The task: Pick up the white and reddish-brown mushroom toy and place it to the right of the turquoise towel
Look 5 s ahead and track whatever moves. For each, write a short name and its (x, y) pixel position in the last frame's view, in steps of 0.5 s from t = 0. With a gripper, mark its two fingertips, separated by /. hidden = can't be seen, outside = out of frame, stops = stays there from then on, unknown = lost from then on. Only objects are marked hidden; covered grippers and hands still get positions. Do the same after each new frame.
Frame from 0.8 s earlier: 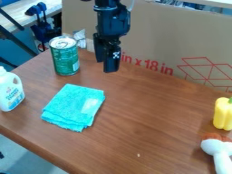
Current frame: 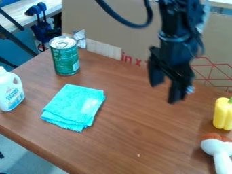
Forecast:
white and reddish-brown mushroom toy: (220, 153) (220, 153) (220, 153) (220, 154) (218, 154) (216, 154) (211, 151) (203, 134) (159, 106) (120, 109) (119, 131)
black robot gripper: (155, 85)/(175, 102) (171, 103)/(192, 121) (187, 120)/(210, 140) (202, 137)/(227, 159) (203, 143)/(227, 164) (200, 147)/(221, 164) (196, 141)/(208, 152) (190, 118)/(196, 124) (149, 90)/(153, 94) (113, 93)/(116, 97) (114, 115)/(117, 119)

